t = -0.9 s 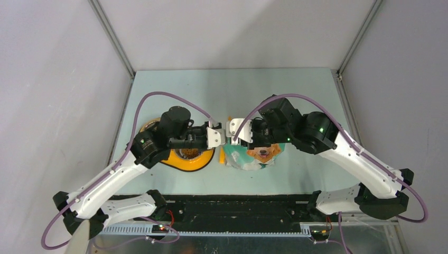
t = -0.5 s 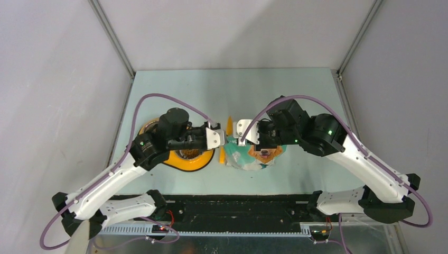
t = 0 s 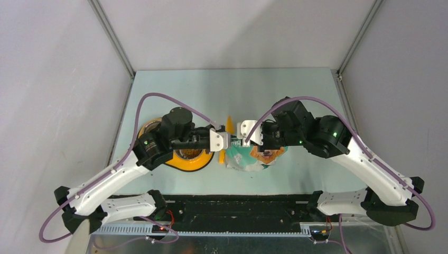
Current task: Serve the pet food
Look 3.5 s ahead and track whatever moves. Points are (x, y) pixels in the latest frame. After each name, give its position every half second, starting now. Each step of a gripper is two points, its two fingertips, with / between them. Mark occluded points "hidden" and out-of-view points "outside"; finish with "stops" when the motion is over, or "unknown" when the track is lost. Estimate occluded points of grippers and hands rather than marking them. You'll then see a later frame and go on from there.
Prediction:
robot's left gripper: (238, 139)/(238, 139) (238, 127)/(238, 153) (250, 141)/(250, 141) (244, 131)/(245, 151) (242, 139)/(242, 144) (229, 118)/(235, 148) (166, 72)/(193, 73) (139, 136)/(157, 123)
robot's right gripper: (254, 138)/(254, 138) (255, 140)/(255, 140) (258, 141)/(258, 141) (257, 141)/(257, 141) (256, 140)/(256, 140) (257, 153)/(257, 124) (302, 67)/(329, 63) (320, 109)/(336, 122)

